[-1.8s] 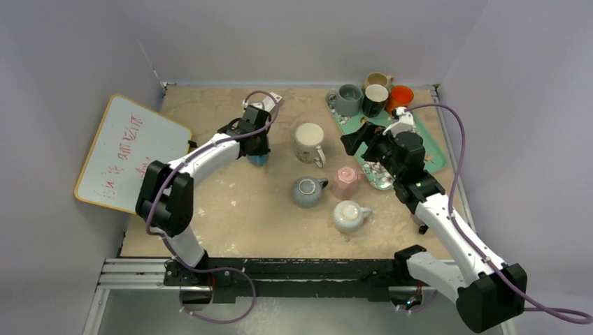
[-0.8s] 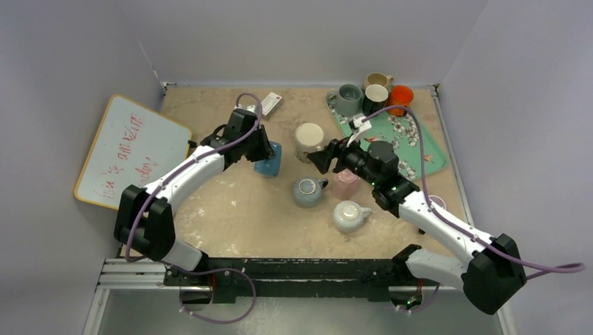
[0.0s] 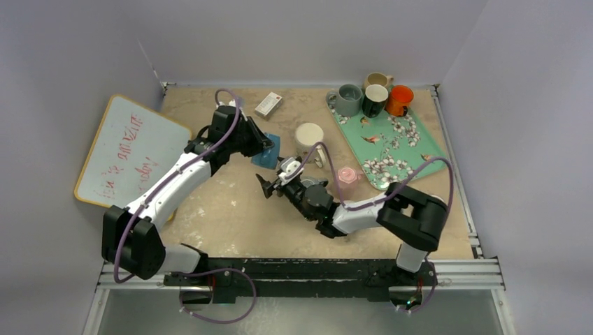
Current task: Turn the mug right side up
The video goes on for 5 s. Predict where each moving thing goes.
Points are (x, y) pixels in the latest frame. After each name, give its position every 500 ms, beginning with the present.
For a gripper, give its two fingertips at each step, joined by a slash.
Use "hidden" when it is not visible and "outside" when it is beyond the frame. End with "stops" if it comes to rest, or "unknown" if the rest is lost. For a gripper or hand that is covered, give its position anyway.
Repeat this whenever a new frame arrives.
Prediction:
blue mug: (266, 151) (265, 151) (264, 150) (261, 146) (266, 145) (282, 140) (321, 121) (350, 112) (352, 124) (355, 128) (354, 121)
robot's left gripper: (271, 144)/(273, 143) (269, 147)/(271, 146) (268, 146)/(270, 145) (264, 145)/(266, 143) (254, 144)/(265, 138) (232, 141)/(255, 138) (212, 147)/(238, 149) (212, 153)/(238, 156) stops
robot's right gripper: (257, 172)/(276, 156) (257, 155)/(277, 147) (256, 154)/(276, 148) (262, 152)/(265, 151) (259, 150)/(262, 148) (288, 136)/(291, 136) (339, 98)/(341, 101) (368, 111)/(367, 115) (366, 129)/(365, 132) (366, 134)/(365, 136) (363, 124)/(360, 131)

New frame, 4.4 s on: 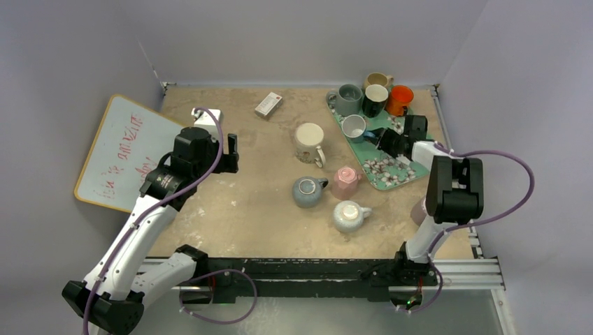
blue mug: (355, 129) (354, 122) (352, 117) stops
cream floral mug with green interior: (309, 143) (309, 143) (309, 143) (309, 143) (309, 143) (309, 143) (309, 143) (309, 143) (304, 144) (280, 147) (275, 148)
robot's left gripper: (211, 153)/(237, 156) (210, 153)/(237, 156) (210, 153)/(237, 156) (210, 154)/(237, 157) (210, 154)/(237, 157) (211, 154)/(238, 157) (210, 154)/(237, 157) (210, 154)/(237, 157) (210, 154)/(236, 157) (218, 155)/(242, 156) (245, 153)/(262, 152)
robot's right gripper: (367, 134)/(366, 136) (363, 127)/(360, 131) (365, 116)/(359, 127) (366, 108)/(361, 118) (368, 108)/(365, 119) (367, 103)/(372, 111) (325, 130)/(335, 128) (320, 147)/(331, 143) (309, 153)/(314, 151) (280, 156)/(288, 154) (284, 154)/(294, 154)

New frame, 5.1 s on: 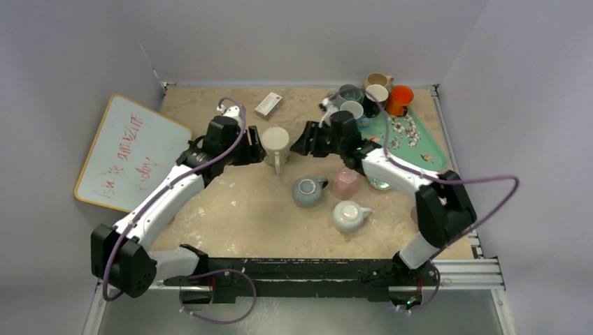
cream floral mug with green interior: (275, 148) (275, 148) (275, 148) (275, 147) (272, 146) (264, 147) (256, 148) (252, 141) (249, 131) (250, 127) (252, 124)
robot's left gripper: (248, 154)/(265, 153) (269, 156)/(283, 156) (273, 154)/(284, 154) (276, 153)/(280, 153) (264, 150)/(268, 149) (256, 154)/(260, 153) (249, 155)/(252, 152) (248, 148)/(251, 145) (247, 140)/(249, 137) (249, 137)/(251, 133) (251, 137)/(252, 134)
robot's right gripper: (291, 148)/(302, 149) (315, 137)/(331, 140) (320, 138)/(336, 140) (321, 136)/(337, 139) (316, 138)/(331, 142) (302, 144)/(313, 150) (275, 145)/(283, 156) (268, 144)/(275, 155) (263, 145)/(270, 156) (259, 137)/(264, 148) (257, 135)/(261, 146)

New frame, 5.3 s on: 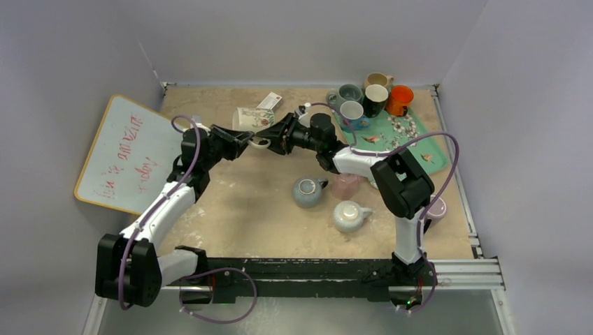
cream floral mug with green interior: (253, 122) (253, 117) (255, 118) (277, 105) (309, 85) (348, 83) (382, 93) (402, 117) (408, 137) (407, 131) (394, 130)
robot's left gripper: (251, 136)/(252, 133) (251, 131)/(251, 128) (253, 137)/(253, 132) (252, 147)/(257, 135) (239, 145)/(259, 138) (223, 163)/(248, 163) stops
robot's right gripper: (257, 135)/(259, 143) (257, 133)/(257, 135) (262, 132)/(262, 134) (282, 116)/(282, 118) (309, 100)/(308, 103) (344, 89)/(342, 91) (382, 104)/(381, 107) (400, 126)/(400, 129) (410, 147)/(412, 150) (405, 140)/(408, 142) (396, 142)/(399, 142)

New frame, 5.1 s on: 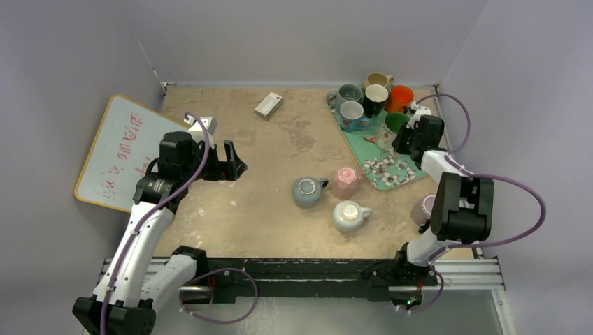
cream floral mug with green interior: (393, 130) (390, 123) (390, 119) stops
round grey-blue mug: (309, 192) (309, 192) (309, 192) (309, 192) (309, 192) (309, 192) (309, 192) (308, 192) (303, 193) (294, 197) (290, 199)
robot's left gripper: (220, 164)/(246, 166) (220, 164)/(246, 166) (220, 164)/(246, 166) (223, 160)/(249, 161) (264, 140)/(285, 145) (308, 150)/(323, 159) (321, 169)/(329, 178) (321, 173)/(328, 181) (316, 180)/(320, 185) (304, 181)/(308, 186) (301, 185)/(304, 188)
robot's right gripper: (395, 142)/(398, 143) (394, 134)/(397, 134) (396, 120)/(407, 119) (392, 114)/(408, 116) (371, 123)/(392, 128) (373, 132)/(395, 138) (372, 134)/(394, 140) stops

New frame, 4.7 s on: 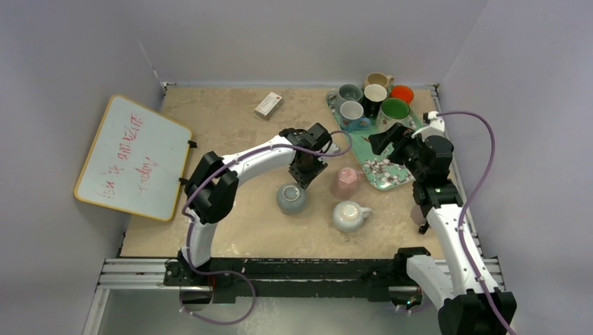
round grey-blue mug: (292, 198) (287, 199) (291, 190) (297, 177) (306, 174) (312, 174) (312, 175) (311, 176) (315, 161) (346, 140) (379, 146)
robot's left gripper: (301, 182)/(306, 187) (300, 187)/(302, 189) (289, 162)/(292, 163) (297, 159)/(299, 160) (307, 154)/(309, 155) (311, 154)/(312, 155) (311, 152)/(313, 154) (297, 143)/(309, 156) (263, 148)/(284, 167) (245, 160)/(268, 179) (245, 160)/(268, 180)
robot's right gripper: (371, 136)/(393, 143) (372, 138)/(393, 146) (355, 140)/(368, 141) (337, 144)/(343, 141) (323, 151)/(326, 146) (315, 157)/(316, 152) (314, 154)/(313, 152) (312, 157)/(312, 155) (314, 140)/(315, 139) (344, 118)/(348, 117) (377, 127)/(381, 126)

